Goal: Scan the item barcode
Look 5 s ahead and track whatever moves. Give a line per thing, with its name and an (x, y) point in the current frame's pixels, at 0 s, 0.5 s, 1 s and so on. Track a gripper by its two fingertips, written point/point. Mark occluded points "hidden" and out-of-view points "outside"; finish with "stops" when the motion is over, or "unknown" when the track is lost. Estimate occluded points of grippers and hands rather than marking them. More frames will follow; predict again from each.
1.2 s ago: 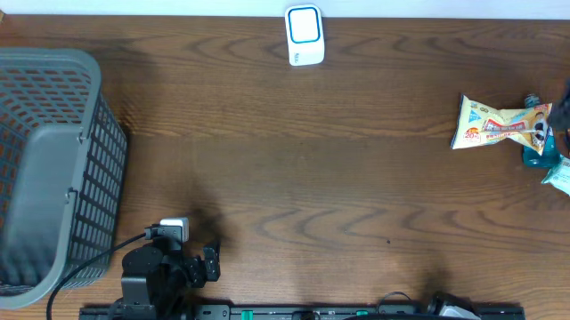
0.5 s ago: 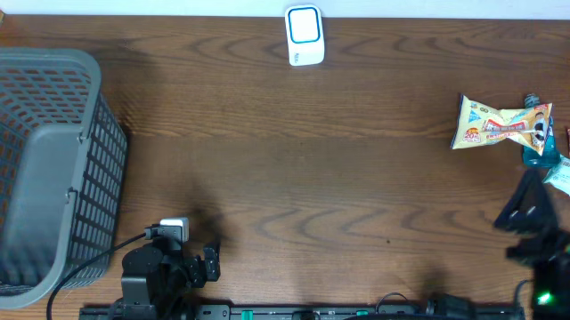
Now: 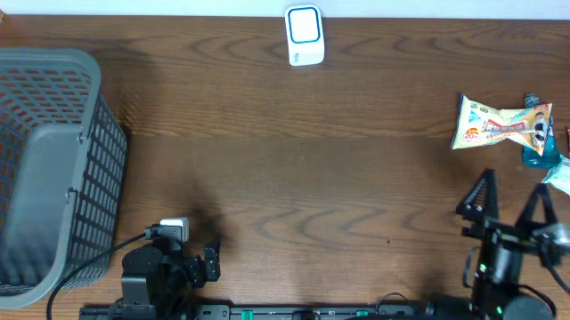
robot's left gripper: (175, 238)/(217, 240) (175, 238)/(217, 240) (175, 238)/(217, 240) (175, 238)/(217, 240) (170, 196)/(214, 200) (158, 180)/(205, 184) stops
robot's right gripper: (490, 170)/(540, 182) (460, 170)/(500, 185) (452, 175)/(491, 192) (452, 175)/(491, 192) (452, 175)/(491, 192) (452, 175)/(491, 192) (452, 175)/(491, 192) (452, 175)/(491, 192) (452, 175)/(491, 192) (452, 175)/(491, 192) (431, 175)/(471, 186)

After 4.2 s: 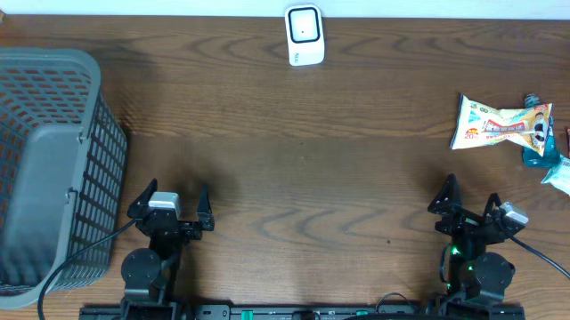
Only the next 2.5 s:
robot's right gripper: (452, 175)/(491, 192) (447, 175)/(486, 191) (435, 175)/(475, 187) (423, 179)/(473, 182) stops

